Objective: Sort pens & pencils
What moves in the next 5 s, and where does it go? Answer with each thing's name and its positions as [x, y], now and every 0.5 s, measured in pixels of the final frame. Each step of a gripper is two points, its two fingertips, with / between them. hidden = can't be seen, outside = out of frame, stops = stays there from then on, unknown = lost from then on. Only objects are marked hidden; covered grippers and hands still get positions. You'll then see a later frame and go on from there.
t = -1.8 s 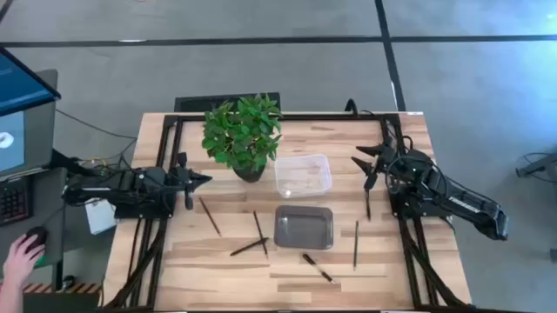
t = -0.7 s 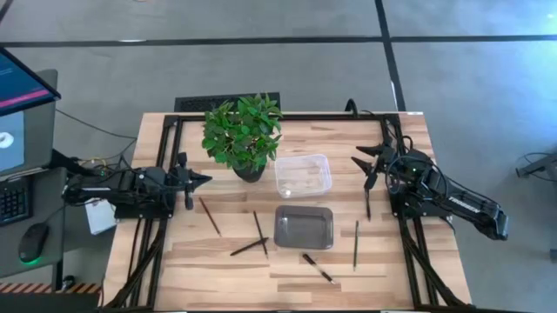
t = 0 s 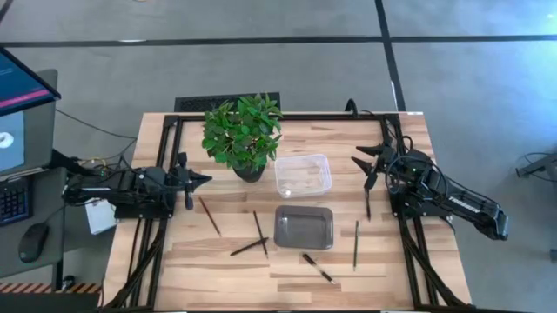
robot's right gripper: [351, 158]/[356, 147] [351, 158]/[356, 147] [351, 158]/[356, 147] [351, 157]/[356, 148] [353, 153]/[358, 142] [373, 137]/[379, 124] [375, 145]/[389, 142] [371, 171]/[386, 169] [359, 187]/[373, 184] [359, 194]/[374, 191] [359, 196]/[374, 191]

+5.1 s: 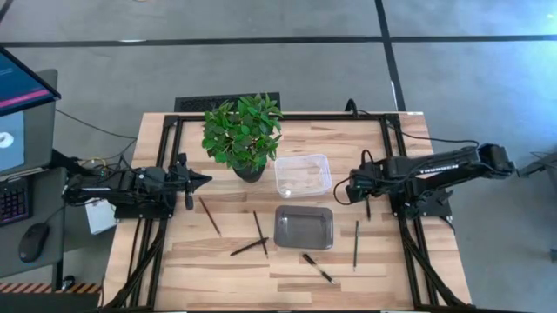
black pen: [367, 203] [367, 203] [367, 203] [367, 203] [367, 203] [366, 203] [364, 203] [364, 203] [359, 195] [351, 182] [335, 167]
robot's right gripper: [358, 196]/[373, 192] [357, 193]/[371, 192] [358, 196]/[373, 194] [357, 195]/[372, 194] [356, 195]/[371, 194] [358, 194]/[366, 193] [359, 194]/[364, 194] [360, 193]/[363, 193] [353, 186]/[356, 186] [349, 177]/[353, 176] [325, 152]/[328, 151]

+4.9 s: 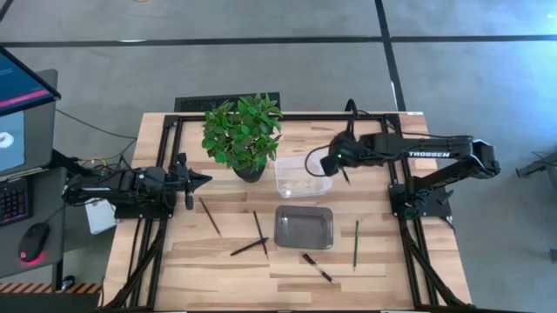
black pen: [341, 168] [309, 163] [308, 175] [307, 180] [305, 184] stops
robot's right gripper: [334, 157]/[337, 155] [299, 161]/[300, 158] [297, 177]/[298, 174] [298, 176]/[299, 173] [298, 178]/[300, 173] [297, 179]/[300, 171] [318, 220]/[323, 213] [315, 255]/[322, 248] [320, 275]/[327, 267] [326, 280]/[334, 272] [322, 283]/[329, 275]

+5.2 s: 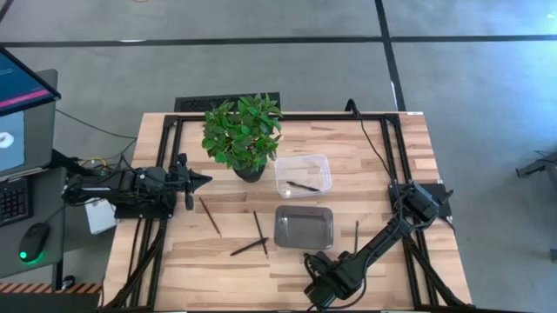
black pen with clear barrel: [319, 269] [319, 269] [320, 268] [320, 268] [319, 268] [303, 267] hidden hidden [303, 170] stops
robot's right gripper: [323, 282]/[330, 275] [322, 283]/[329, 275] [325, 280]/[329, 276] [327, 278]/[328, 277] [326, 279]/[328, 277] [310, 281]/[312, 279] [306, 224]/[307, 221] [305, 183]/[306, 180] [315, 175]/[315, 172] stops

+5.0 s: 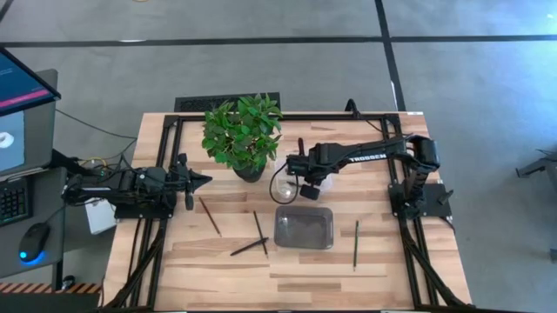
robot's right gripper: [312, 177]/[313, 171] [318, 179]/[322, 173] [344, 210]/[352, 208] [353, 249]/[361, 248] [349, 257]/[357, 257] [366, 245]/[374, 245] [361, 245]/[368, 245] [358, 251]/[365, 250] [354, 251]/[361, 251] [350, 257]/[356, 257] [351, 263]/[358, 263]

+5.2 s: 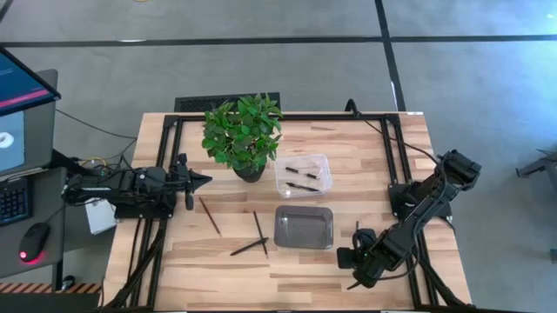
green pencil: [356, 245] [356, 245] [356, 245] [356, 245] [356, 245] [356, 246] [354, 245] [354, 242] [358, 238] [360, 232] [361, 225]
robot's right gripper: [352, 263]/[359, 264] [351, 268]/[358, 269] [351, 264]/[358, 265] [353, 266]/[360, 266] [351, 266]/[358, 267] [352, 265]/[356, 266] [352, 264]/[355, 265] [352, 264]/[355, 264] [359, 260]/[362, 260] [361, 258]/[364, 258] [352, 240]/[355, 240]

